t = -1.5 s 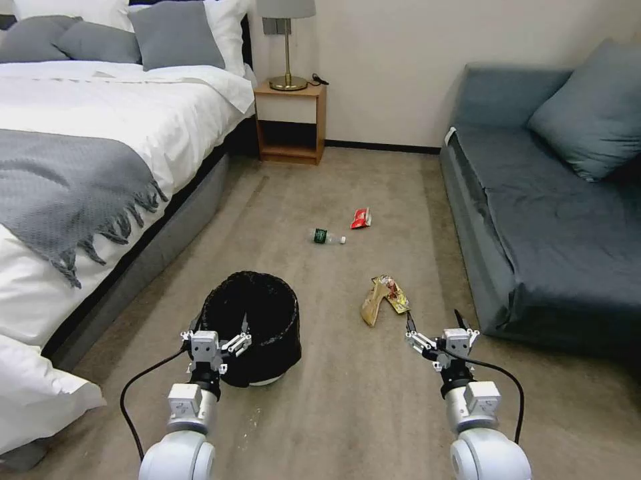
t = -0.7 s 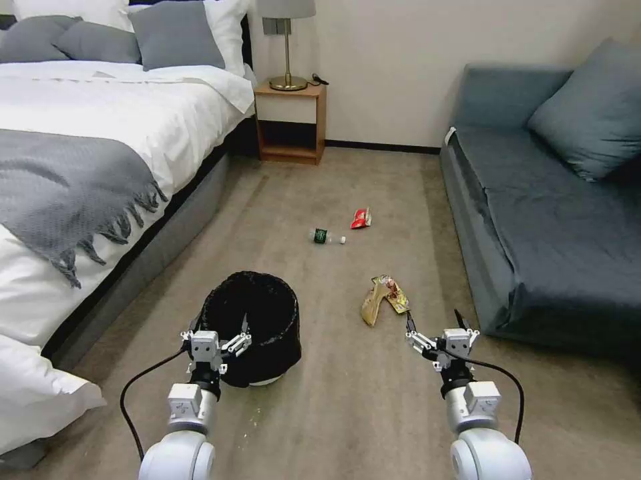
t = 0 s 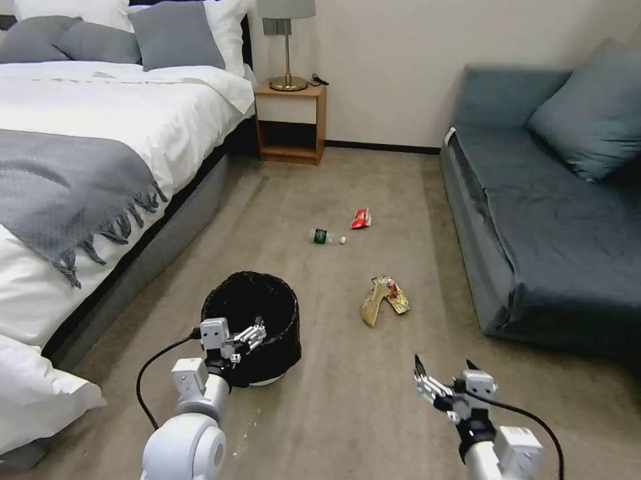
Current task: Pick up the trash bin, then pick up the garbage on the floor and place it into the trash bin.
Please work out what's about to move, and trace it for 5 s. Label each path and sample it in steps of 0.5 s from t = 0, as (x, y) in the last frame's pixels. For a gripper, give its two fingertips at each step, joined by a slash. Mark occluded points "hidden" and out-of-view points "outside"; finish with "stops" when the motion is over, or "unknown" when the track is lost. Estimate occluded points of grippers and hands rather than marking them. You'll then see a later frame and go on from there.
black-lined trash bin: (250, 328) (250, 328) (250, 328) (250, 328) (250, 328) (251, 328) (251, 329) (228, 331) (205, 334) (181, 336) (170, 347)
robot's left gripper: (218, 319)/(262, 315) (215, 322)/(258, 315) (168, 320)/(209, 307) (167, 314)/(205, 299) (195, 321)/(228, 307) (202, 328)/(232, 316) (212, 327)/(221, 323) (208, 328)/(209, 327) (173, 323)/(174, 322) (130, 323)/(132, 323) (116, 333)/(118, 333)
robot's right gripper: (470, 368)/(418, 362) (475, 371)/(424, 363) (481, 372)/(431, 362) (488, 371)/(438, 359) (501, 373)/(450, 359) (504, 372)/(454, 358) (501, 374)/(451, 360) (498, 373)/(448, 360) (491, 372)/(443, 357) (491, 368)/(445, 352) (485, 362)/(441, 347)

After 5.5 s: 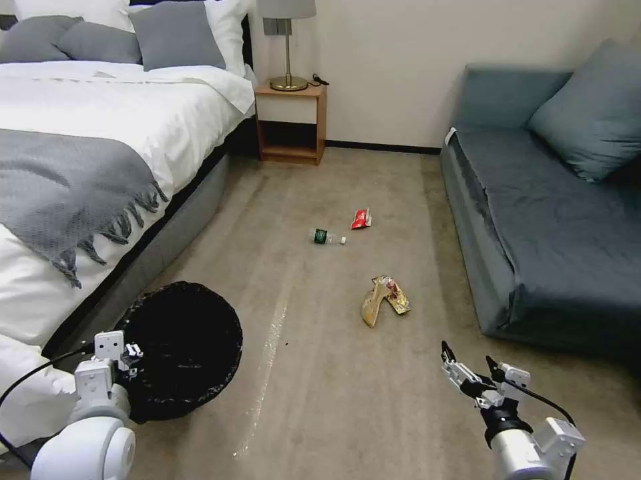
black-lined trash bin: (178, 351) (188, 358) (190, 358) (195, 358) (202, 361) (203, 363) (204, 363) (205, 360) (206, 358) (217, 356) (223, 354)
crumpled brown paper bag: (374, 303) (375, 309) (377, 324) (380, 339) (382, 361) (387, 388) (392, 416) (394, 427) (396, 438) stops
yellow foil snack wrapper: (392, 294) (394, 299) (396, 312) (400, 326) (403, 346) (408, 370) (414, 396) (417, 407) (420, 418) stops
plastic bottle with green label: (327, 237) (327, 240) (327, 249) (327, 258) (327, 271) (327, 287) (327, 302) (327, 309) (327, 316) stops
robot's left gripper: (127, 337)/(129, 336) (140, 342)/(141, 342) (143, 342)/(144, 342) (150, 342)/(151, 342) (156, 345)/(157, 345) (158, 347)/(159, 347) (159, 347)/(160, 347) (158, 346)/(160, 346) (154, 344)/(156, 344) (176, 339)/(177, 339) (182, 338)/(183, 338)
robot's right gripper: (489, 361)/(445, 346) (489, 362)/(445, 346) (490, 365)/(446, 348) (492, 365)/(448, 349) (492, 366)/(447, 350) (490, 366)/(446, 351) (488, 368)/(444, 353) (485, 367)/(441, 355) (431, 368)/(390, 366) (415, 403)/(377, 408) (419, 421)/(382, 428)

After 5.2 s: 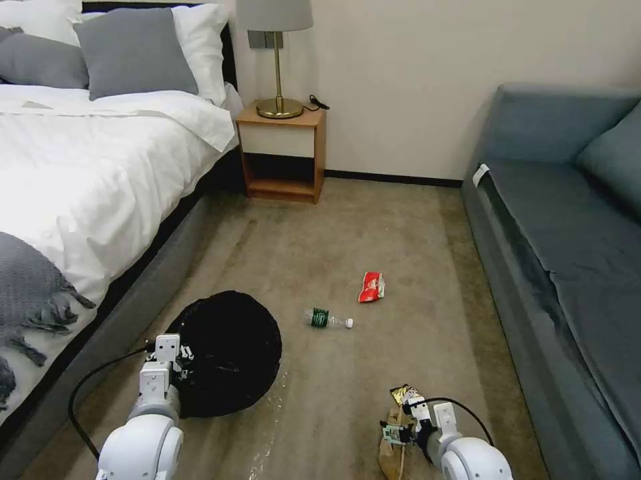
black-lined trash bin: (221, 354) (226, 355) (229, 355) (234, 354) (241, 353) (247, 352) stops
crumpled brown paper bag: (396, 442) (398, 443) (405, 434) (397, 410) (336, 359) (279, 331) (257, 347) (257, 358) stops
robot's left gripper: (180, 337)/(181, 337) (185, 338)/(186, 338) (187, 338)/(188, 338) (191, 336)/(192, 336) (200, 336)/(201, 336) (207, 331)/(208, 331) (212, 336)/(213, 336) (215, 337)/(216, 337) (213, 338)/(214, 338) (211, 335)/(212, 335) (210, 333)/(211, 334)
robot's right gripper: (419, 420)/(383, 426) (422, 427)/(394, 432) (410, 428)/(403, 429) (405, 398)/(405, 398) (348, 341)/(348, 341) (280, 317)/(280, 317) (253, 338)/(253, 338) (271, 343)/(253, 348) (299, 333)/(267, 343) (365, 352)/(334, 362) (415, 387)/(382, 394)

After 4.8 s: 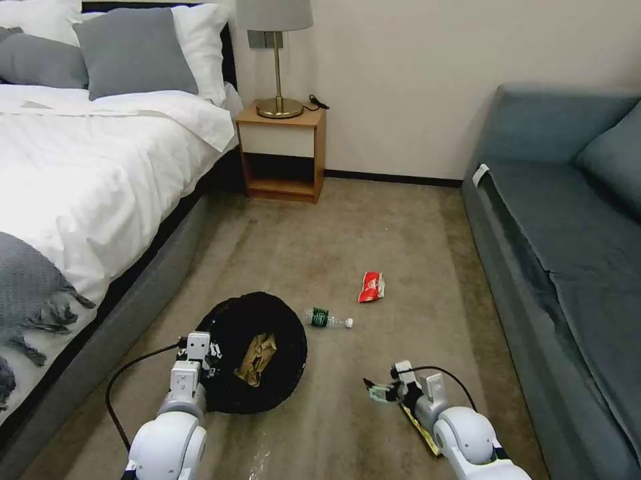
black-lined trash bin: (250, 353) (252, 353) (255, 354) (257, 354) (258, 355) (260, 355) (263, 355) (266, 354) (270, 351) (273, 355) (274, 356)
crumpled brown paper bag: (255, 359) (257, 360) (260, 361) (262, 361) (263, 362) (265, 362) (268, 362) (271, 361) (276, 358) (279, 362) (280, 363)
yellow foil snack wrapper: (420, 418) (420, 418) (420, 418) (420, 417) (420, 415) (419, 410) (410, 388) (373, 370) (304, 365) (287, 361) (286, 351)
robot's left gripper: (210, 333)/(211, 333) (213, 333)/(214, 333) (217, 333)/(218, 334) (220, 334)/(221, 335) (219, 334)/(220, 334) (220, 334)/(221, 334) (223, 334)/(224, 334) (225, 331)/(226, 331) (230, 330)/(231, 330) (234, 333)/(235, 333) (235, 334)/(236, 334)
robot's right gripper: (400, 375)/(368, 384) (433, 396)/(401, 402) (437, 405)/(404, 409) (436, 410)/(408, 413) (425, 410)/(412, 411) (419, 411)/(418, 411) (417, 396)/(417, 396) (364, 344)/(364, 344) (296, 350)/(296, 350) (283, 348)/(282, 348) (293, 341)/(275, 346)

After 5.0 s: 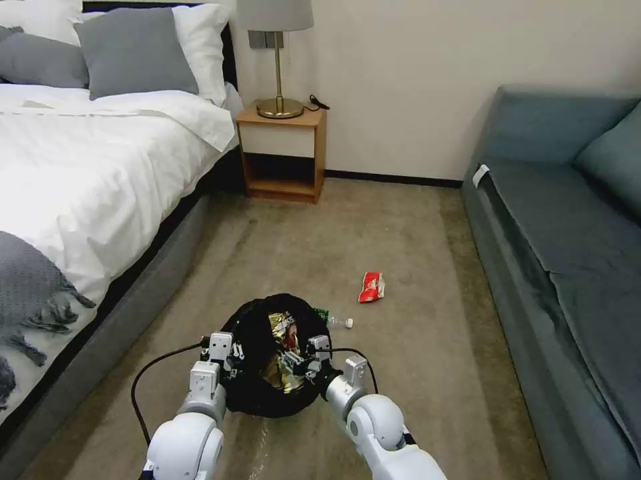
black-lined trash bin: (274, 356) (267, 354) (240, 343) (233, 344) (226, 346) (226, 345) (228, 346) (229, 347) (230, 347) stops
crumpled brown paper bag: (280, 363) (275, 356) (250, 345) (243, 346) (236, 347) (236, 346) (238, 347) (239, 348) (240, 348) stops
yellow foil snack wrapper: (286, 351) (264, 369) (238, 363) (231, 364) (224, 366) (225, 365) (227, 366) (228, 367) (229, 367) stops
plastic bottle with green label: (327, 319) (327, 319) (327, 319) (328, 321) (328, 323) (327, 332) (329, 338) (330, 354) (331, 375) (332, 396) (333, 429)
robot's left gripper: (235, 334)/(236, 334) (225, 333)/(226, 333) (199, 326)/(200, 326) (178, 327)/(179, 327) (181, 330)/(182, 330) (184, 329)/(185, 329) (186, 328)/(187, 328) (187, 329)/(188, 329) (190, 329)/(191, 329) (189, 329)/(191, 329) (195, 329)/(196, 329)
robot's right gripper: (293, 341)/(275, 346) (318, 335)/(285, 344) (382, 332)/(351, 332) (405, 351)/(373, 347) (405, 352)/(374, 349) (405, 353)/(374, 350) (406, 356)/(375, 353) (407, 360)/(376, 357) (410, 361)/(378, 356) (414, 355)/(382, 350) (418, 352)/(387, 349)

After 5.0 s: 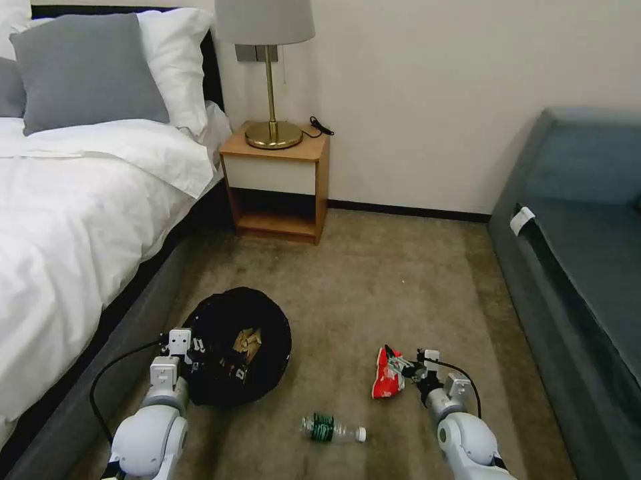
black-lined trash bin: (235, 347) (234, 343) (227, 342) (224, 342) (234, 340) (245, 339) (246, 340) (243, 343) (243, 344) (244, 346) (252, 346)
crumpled brown paper bag: (245, 348) (244, 344) (237, 343) (234, 343) (244, 341) (255, 340) (256, 342) (253, 344) (253, 345) (253, 347) (259, 348)
yellow foil snack wrapper: (234, 367) (233, 364) (226, 363) (222, 362) (232, 361) (243, 361) (244, 362) (241, 365) (241, 366) (241, 368) (247, 368)
plastic bottle with green label: (333, 429) (333, 454) (333, 454) (333, 454) (333, 453) (334, 453) (335, 449) (350, 436) (354, 415) (343, 339) (315, 299)
robot's left gripper: (195, 329)/(196, 329) (194, 327)/(195, 327) (188, 324)/(189, 324) (180, 322)/(181, 322) (196, 324)/(198, 324) (203, 322)/(204, 322) (204, 322)/(205, 322) (201, 325)/(202, 325) (199, 325)/(200, 325) (204, 325)/(205, 325) (220, 321)/(221, 322)
robot's right gripper: (418, 352)/(387, 349) (413, 345)/(382, 346) (378, 338)/(351, 353) (339, 384)/(321, 417) (332, 427)/(321, 467) (337, 422)/(327, 462) (340, 422)/(330, 460) (343, 427)/(338, 446) (347, 414)/(345, 421) (337, 342)/(332, 347) (321, 284)/(314, 285)

